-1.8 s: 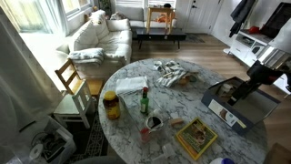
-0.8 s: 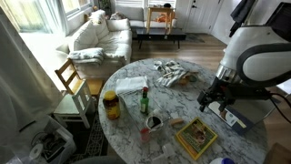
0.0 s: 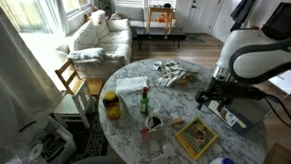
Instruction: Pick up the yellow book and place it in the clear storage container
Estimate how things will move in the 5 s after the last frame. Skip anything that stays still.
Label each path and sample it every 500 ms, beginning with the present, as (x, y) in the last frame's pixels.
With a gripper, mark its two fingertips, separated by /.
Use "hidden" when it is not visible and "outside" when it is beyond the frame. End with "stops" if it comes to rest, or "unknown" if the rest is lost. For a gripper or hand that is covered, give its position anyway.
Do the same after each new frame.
gripper: (218, 111)/(200, 109) (215, 118)/(197, 112) (207, 125)/(190, 118) (203, 130)/(186, 125) (200, 131)/(184, 127) (195, 131)/(188, 129) (198, 132)/(184, 128) (199, 136)/(181, 132) (201, 140)/(182, 138) (199, 139)/(181, 138) (197, 137)/(178, 136)

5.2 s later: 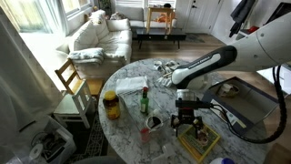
yellow book: (199, 141) (203, 141) (206, 140) (208, 140) (208, 138) (205, 130) (202, 122) (200, 118) (198, 114) (195, 102) (185, 83)
gripper: (196, 138)/(178, 137) (192, 139)/(182, 139) (188, 137)/(188, 137) (193, 135)/(185, 134) (192, 136)/(192, 136) (194, 129)/(194, 129) (198, 111)/(198, 111) (205, 99)/(205, 100) (207, 102)/(207, 102) (202, 88)/(202, 88) (199, 67)/(199, 67)

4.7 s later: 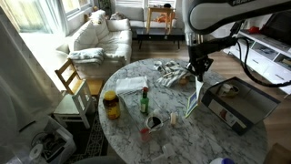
yellow book: (194, 97) (183, 79) (173, 70) (157, 66) (147, 71) (137, 78) (130, 84) (133, 88) (135, 91) (137, 95) (136, 102)
gripper: (201, 80)/(201, 80) (197, 62)/(197, 62) (188, 46)/(188, 46) (175, 38)/(175, 38) (155, 51)/(155, 51) (145, 53)/(145, 53) (140, 56)/(140, 56) (142, 60)/(142, 60) (144, 65)/(144, 66) (146, 65)/(146, 65) (145, 67)/(145, 68)

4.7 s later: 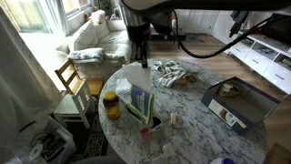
yellow book: (138, 96) (135, 108) stops
gripper: (146, 66)/(146, 66) (145, 65)/(144, 70) (146, 60)/(141, 72) (145, 63)/(139, 75) (144, 77)/(136, 84) (144, 92)/(134, 97) (156, 100)/(146, 106) (157, 108)/(146, 113) (154, 109)/(143, 112) (152, 108)/(141, 110) (151, 110)/(141, 112)

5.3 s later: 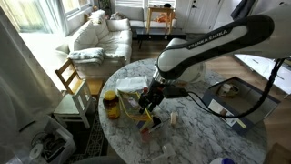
yellow book: (135, 109) (137, 111) (135, 107) (134, 103) (132, 97) (137, 92) (145, 98) (144, 102) (139, 102) (136, 104) (135, 108)
gripper: (150, 111)/(142, 113) (147, 112)/(146, 112) (147, 109)/(146, 109) (147, 101)/(146, 101) (146, 92)/(145, 92) (148, 83)/(147, 83) (159, 90)/(158, 91) (152, 94)/(151, 95) (145, 93)/(144, 94) (143, 97)/(142, 98) (142, 102)/(140, 103)

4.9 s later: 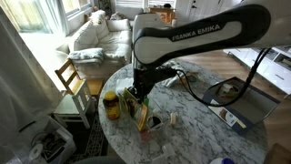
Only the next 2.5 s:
small red cup: (145, 135) (143, 133) (141, 130) stops
gripper: (142, 102)/(141, 102) (141, 102)/(140, 102) (143, 100)/(141, 100) (145, 92)/(137, 94) (147, 77)/(130, 80) (152, 70)/(135, 73)

